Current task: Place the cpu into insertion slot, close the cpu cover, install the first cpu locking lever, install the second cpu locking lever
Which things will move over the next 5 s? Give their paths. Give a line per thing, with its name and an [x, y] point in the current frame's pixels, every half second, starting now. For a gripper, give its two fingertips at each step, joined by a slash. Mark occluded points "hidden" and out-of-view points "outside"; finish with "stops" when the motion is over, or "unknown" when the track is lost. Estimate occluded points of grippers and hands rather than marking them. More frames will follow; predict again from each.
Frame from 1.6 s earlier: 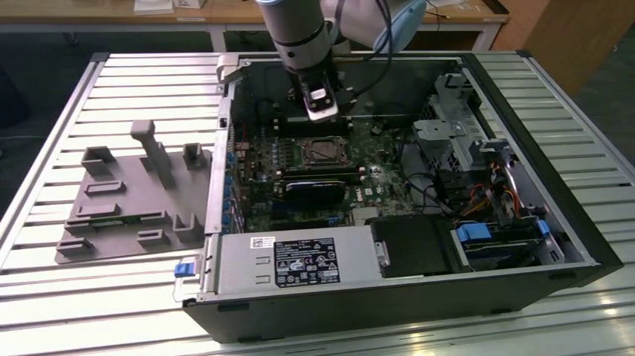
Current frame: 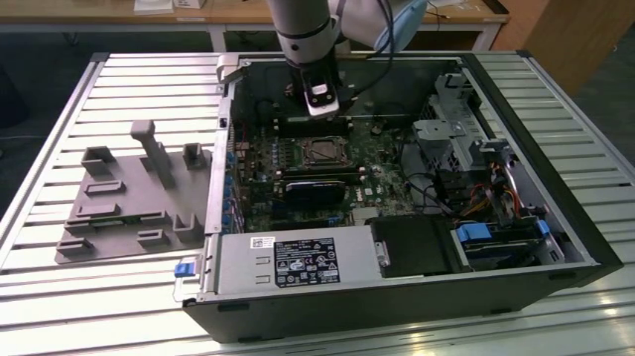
gripper: [327, 130]/[326, 130] [327, 133]/[327, 133] [327, 136]/[327, 136] [325, 139]/[325, 139] [325, 143]/[325, 143] [326, 147]/[326, 147] [327, 150]/[327, 150] stops

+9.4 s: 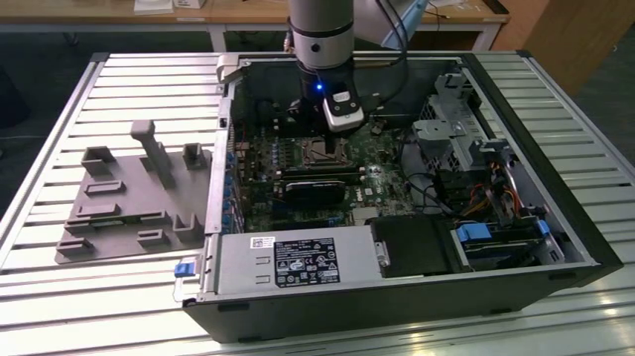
gripper: [331, 155]/[331, 155] [332, 158]/[331, 158] [331, 159]/[331, 159] [331, 159]/[331, 159] [330, 160]/[329, 160] [326, 162]/[326, 162] stops

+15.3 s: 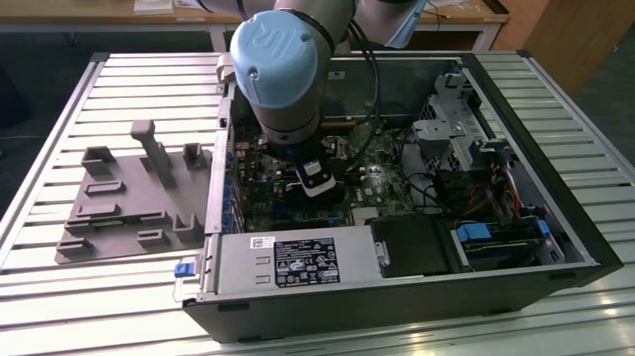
gripper: [303, 167]/[302, 167] [303, 165]/[303, 165] [303, 161]/[303, 161] [303, 158]/[303, 158] [304, 160]/[303, 159] [306, 161]/[306, 161] [312, 162]/[312, 162] [317, 163]/[317, 163] [320, 162]/[320, 162] [321, 159]/[321, 158] [324, 157]/[324, 157]

